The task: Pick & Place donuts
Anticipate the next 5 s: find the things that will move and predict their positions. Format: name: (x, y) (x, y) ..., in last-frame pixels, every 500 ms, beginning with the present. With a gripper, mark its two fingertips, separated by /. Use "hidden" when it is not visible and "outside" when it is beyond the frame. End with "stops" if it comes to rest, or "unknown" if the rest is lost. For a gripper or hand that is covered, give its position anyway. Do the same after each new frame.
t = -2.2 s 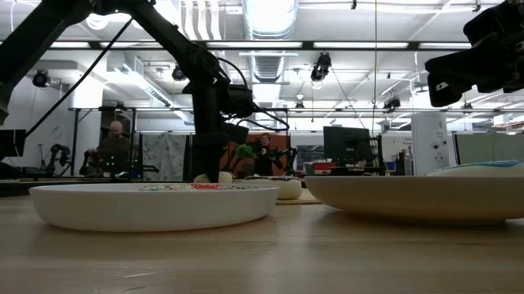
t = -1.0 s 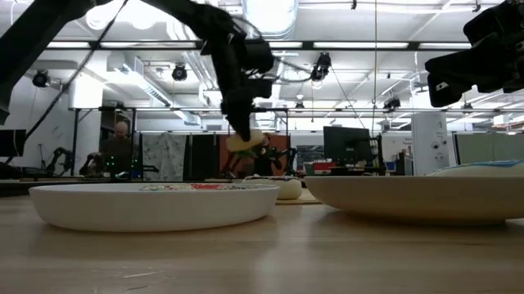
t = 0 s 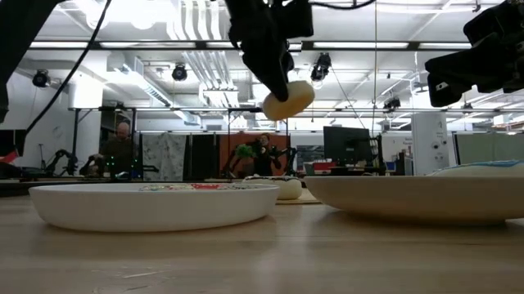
pink-iced donut: (288, 100) (306, 68) (323, 54) (339, 73) (348, 101) (356, 123) (364, 122) (376, 127) (381, 126) (383, 111) (382, 115)
robot's left gripper: (290, 104)/(286, 102) (305, 73)/(296, 70) (331, 46)/(321, 40) (337, 76)/(328, 71) (350, 121)/(340, 119) (357, 133)/(348, 133) (363, 128)/(353, 127) (383, 118)/(373, 117) (365, 170)/(355, 173) (376, 124)/(368, 122) (381, 109)/(374, 106)

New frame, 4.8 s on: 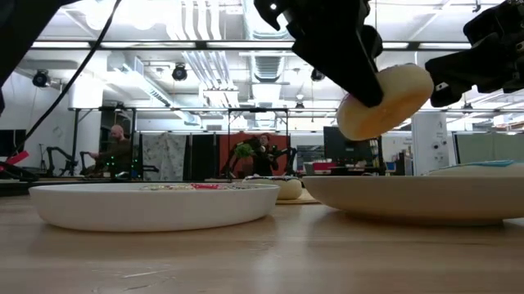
pink-iced donut: (385, 102) (377, 136) (381, 143) (377, 149) (369, 154) (365, 156) (367, 157) (370, 157) (373, 158) stops
robot's left gripper: (383, 106)/(376, 103) (375, 140)/(366, 139) (377, 151)/(369, 151) (373, 163)/(364, 164) (360, 169)/(350, 170) (360, 170)/(350, 171) (360, 170)/(349, 171) (360, 170)/(349, 171) (364, 170)/(347, 171) (354, 164)/(336, 164) (355, 137)/(339, 135)

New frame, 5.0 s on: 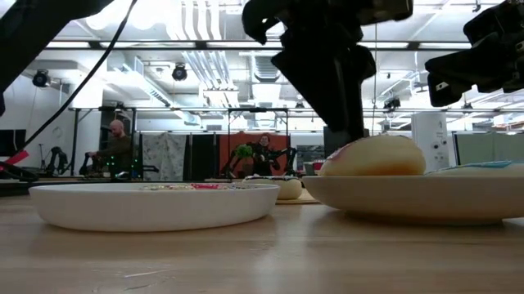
robot's left gripper: (355, 137)/(339, 135) (347, 112)/(334, 109) (348, 115)/(339, 111) (346, 118)/(339, 114) (323, 116)/(314, 111) (262, 116)/(249, 112) (252, 128)/(237, 125) (259, 155)/(239, 156) (265, 160)/(240, 164) (265, 168)/(238, 173) (268, 174)/(241, 179)

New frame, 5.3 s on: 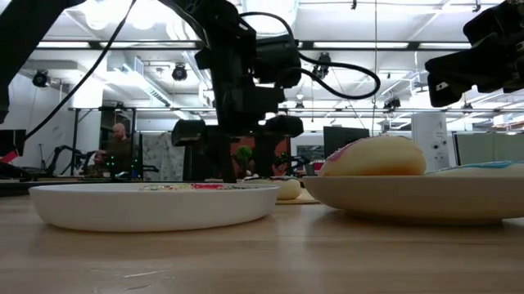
chocolate-iced donut: (271, 188) (270, 188) (268, 188) (274, 179) (290, 158) (311, 133) (333, 111) (348, 111) (372, 111) (392, 114) (405, 124)
robot's left gripper: (265, 190)/(238, 195) (261, 191)/(243, 194) (260, 191)/(244, 194) (261, 189)/(245, 192) (276, 173)/(262, 176) (309, 127)/(296, 131) (325, 113)/(311, 118) (336, 104)/(322, 110) (365, 112)/(353, 116) (381, 124)/(368, 129) (392, 136)/(379, 142)

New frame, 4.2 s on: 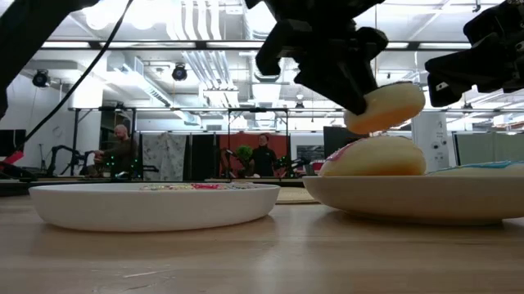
chocolate-iced donut: (384, 108) (397, 118) (410, 129) (413, 154) (406, 160) (400, 164) hidden hidden hidden hidden hidden
robot's left gripper: (376, 109)/(364, 113) (387, 134)/(373, 140) (403, 129)/(391, 135) (401, 154)/(389, 161) (394, 160)/(384, 167) (388, 163)/(377, 170) (389, 163)/(379, 169) (392, 161)/(376, 171) (378, 130)/(364, 138) (354, 132)/(341, 137) (303, 113)/(291, 116)

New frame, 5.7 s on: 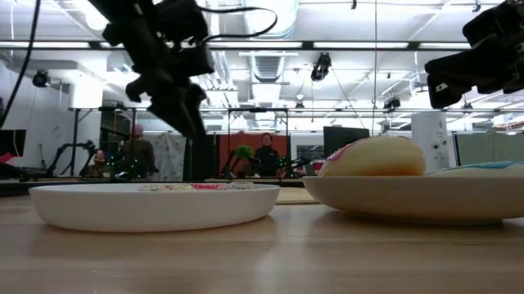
robot's left gripper: (207, 136)/(198, 137) (194, 147)/(189, 149) (193, 157)/(189, 159) (196, 157)/(194, 159) (196, 156)/(194, 158) (196, 150)/(194, 154) (201, 167)/(200, 171) (203, 180)/(202, 185) (218, 182)/(218, 188) stops

